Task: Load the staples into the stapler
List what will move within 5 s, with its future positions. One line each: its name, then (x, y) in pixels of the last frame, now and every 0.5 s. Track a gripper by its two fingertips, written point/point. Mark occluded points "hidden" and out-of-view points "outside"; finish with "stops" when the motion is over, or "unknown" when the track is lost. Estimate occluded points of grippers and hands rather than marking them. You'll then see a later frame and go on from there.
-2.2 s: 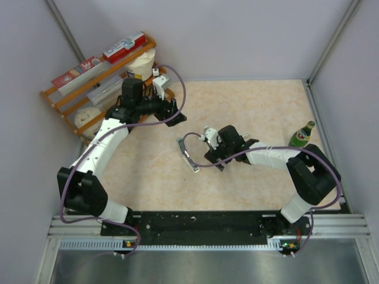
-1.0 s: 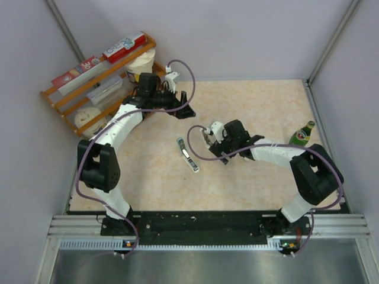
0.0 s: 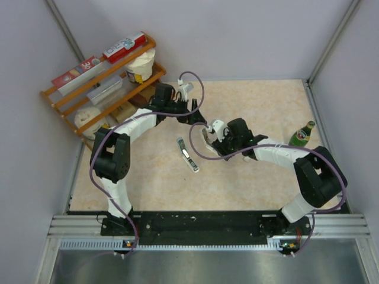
robot's left gripper: (197, 121)/(207, 123) (201, 125)/(209, 126) (203, 126)/(209, 127) (203, 126)/(209, 127) (204, 127)/(210, 128) (205, 128)/(210, 129) (205, 129)/(211, 130) (204, 128)/(210, 130) (203, 125)/(207, 126) (201, 127)/(205, 129) (205, 129)/(210, 131)

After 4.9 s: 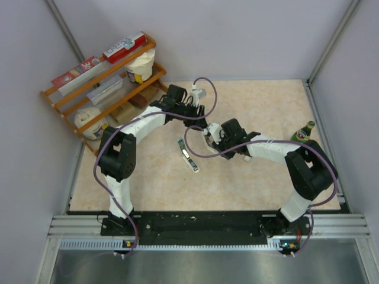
robot's left gripper: (205, 128)/(210, 130) (205, 129)/(210, 131) (206, 129)/(211, 131) (204, 128)/(210, 131) (202, 128)/(209, 130) (205, 129)/(207, 130) (207, 130)/(208, 131) (205, 131)/(207, 131) (194, 119)/(196, 120) (184, 115)/(187, 116) (173, 119)/(177, 121)

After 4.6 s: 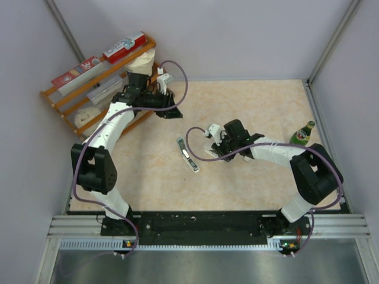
robot's left gripper: (179, 114)/(182, 116) (172, 120)/(176, 123) (171, 123)/(174, 126) (171, 127)/(174, 129) (170, 128)/(174, 131) (170, 128)/(174, 131) (171, 128)/(175, 130) (166, 126)/(173, 129) (164, 127)/(176, 131) (165, 129)/(176, 134) (167, 132)/(177, 136)
robot's right gripper: (220, 157)/(222, 153) (220, 156)/(223, 151) (221, 156)/(223, 151) (219, 157)/(224, 149) (219, 158)/(223, 150) (220, 159)/(226, 148) (201, 160)/(206, 148) (190, 163)/(196, 153) (192, 170)/(197, 161) (195, 170)/(198, 164) (196, 168)/(198, 162)

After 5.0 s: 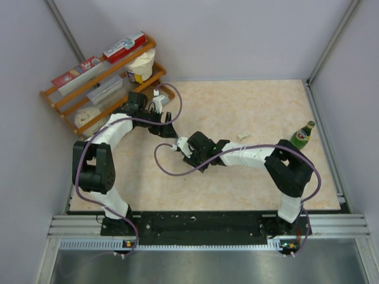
robot's left gripper: (168, 132)/(178, 136) (172, 134)/(179, 137) (173, 136)/(178, 138) (175, 141)/(179, 143) (178, 142)/(180, 144) (180, 144)/(182, 145) (180, 144)/(183, 145) (181, 144)/(184, 145) stops

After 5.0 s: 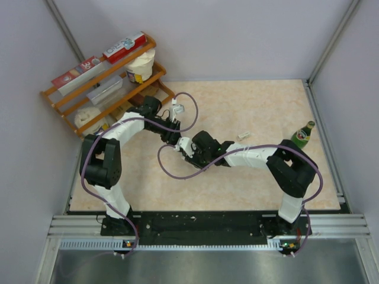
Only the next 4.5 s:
robot's left gripper: (183, 145)/(186, 147) (182, 144)/(186, 148) (179, 140)/(186, 148) (175, 141)/(182, 147) (172, 135)/(179, 143) (144, 130)/(159, 139) (134, 127)/(152, 137) (119, 121)/(141, 131) (108, 111)/(134, 124) (110, 113)/(135, 125)
robot's right gripper: (196, 166)/(198, 161) (196, 166)/(198, 161) (196, 166)/(197, 161) (199, 165)/(201, 160) (203, 161)/(207, 153) (205, 154)/(215, 135) (236, 123)/(259, 110) (278, 116)/(310, 111) (289, 115)/(324, 107) (274, 122)/(306, 114)

